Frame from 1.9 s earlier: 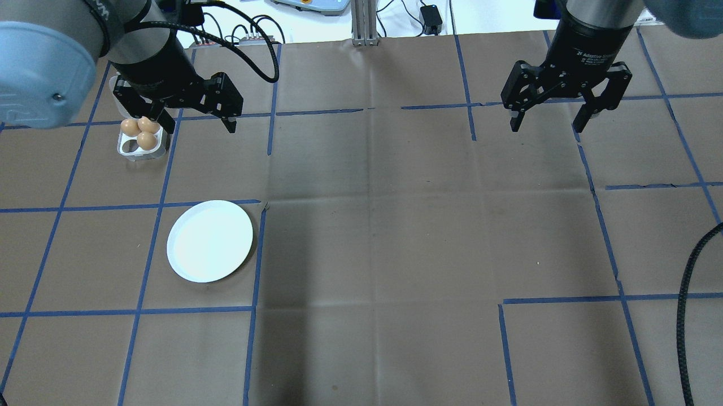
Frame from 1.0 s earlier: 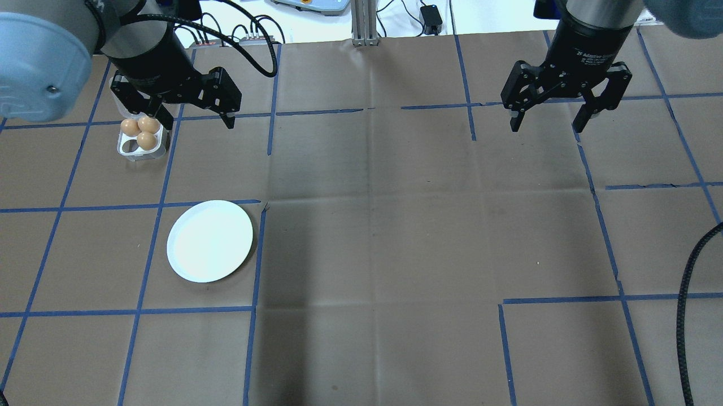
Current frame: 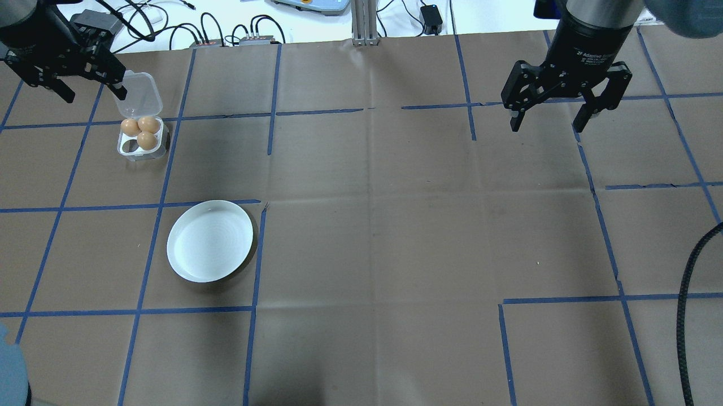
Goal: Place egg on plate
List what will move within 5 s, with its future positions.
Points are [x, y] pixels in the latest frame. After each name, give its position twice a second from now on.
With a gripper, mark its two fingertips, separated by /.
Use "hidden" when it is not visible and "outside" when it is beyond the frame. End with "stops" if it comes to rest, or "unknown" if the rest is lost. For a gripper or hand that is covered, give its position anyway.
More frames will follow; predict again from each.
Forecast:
brown egg: [146, 140] [146, 140] [146, 140] [146, 140] [146, 140] [145, 140] [143, 139] [134, 134] [138, 140] [162, 169] [200, 223]
robot's left gripper: [73, 98]/[122, 96] [70, 87]/[114, 84] [91, 106]/[129, 104] [114, 128]/[150, 125] [128, 140]/[159, 139] [135, 141]/[157, 140] [142, 140]/[150, 140] [135, 134]/[143, 134] [128, 135]/[136, 134] [178, 188]/[186, 186] [181, 222]/[218, 216]

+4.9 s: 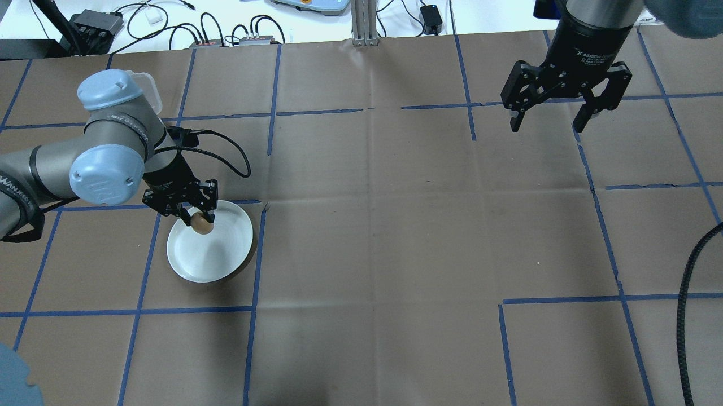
brown egg: [201, 223] [194, 221] [185, 228] [178, 244] stops
robot's left gripper: [184, 221]/[215, 216] [176, 219]/[218, 214] [157, 195]/[203, 190] [141, 148]/[186, 143] [115, 121]/[156, 123] [96, 113]/[126, 132] [114, 98]/[124, 127] [121, 102]/[125, 130] [125, 110]/[130, 137] [129, 117]/[133, 140] [132, 121]/[134, 136]

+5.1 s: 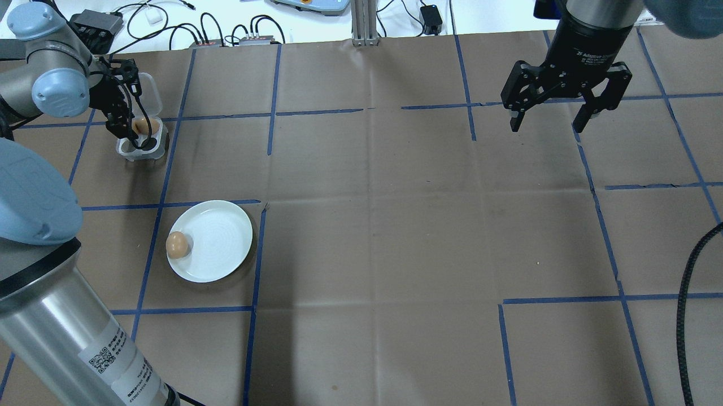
brown egg: [130, 127] [129, 126] [110, 119] [118, 140] [166, 190] [200, 230] [212, 239] [227, 229] [237, 222] stops
robot's left gripper: [132, 122]/[134, 135] [131, 123]/[132, 131] [117, 117]/[119, 126] [119, 137]/[124, 144] [165, 186]/[175, 191] [199, 234]/[210, 235] [189, 234]/[227, 239] [179, 218]/[219, 222] [156, 186]/[200, 182] [127, 144]/[170, 136] [105, 112]/[143, 106]

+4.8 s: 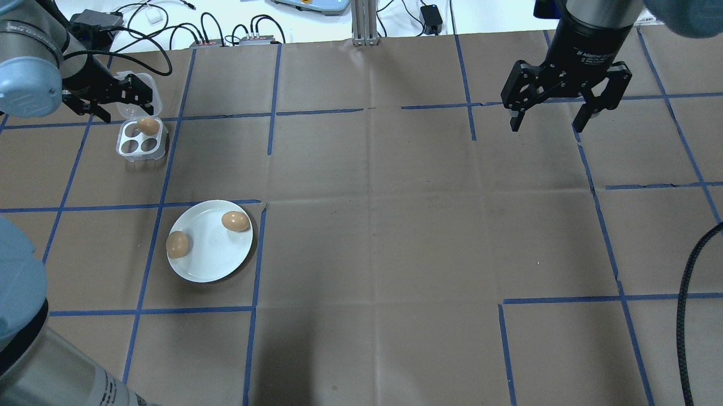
brown egg: [148, 125] [148, 125] [148, 125] [148, 125] [146, 126] [140, 123] [133, 118] [152, 144] [190, 200] [207, 230] [206, 226]
robot's left gripper: [110, 119]/[150, 112] [112, 116]/[148, 110] [132, 132]/[163, 128] [133, 130]/[159, 126] [139, 130]/[154, 128] [141, 127]/[148, 126] [128, 120]/[135, 119] [154, 144]/[161, 143] [191, 212]/[198, 210] [188, 237]/[223, 230] [171, 230]/[213, 223]

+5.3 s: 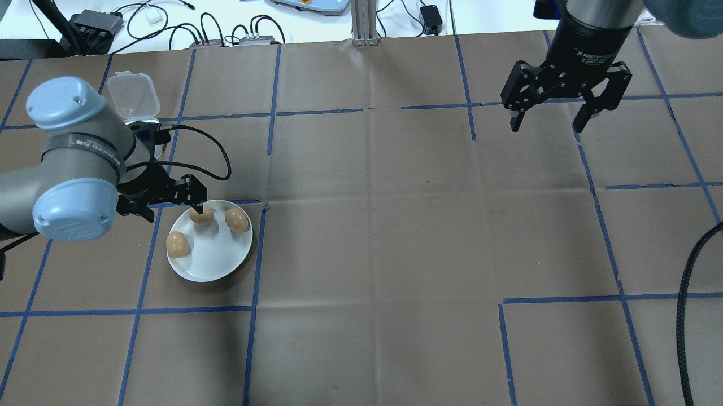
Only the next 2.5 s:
robot's left gripper: [154, 218]/[200, 210] [136, 199]/[188, 190] [150, 167]/[206, 158] [172, 149]/[229, 141] [170, 150]/[229, 143] [166, 151]/[224, 145]

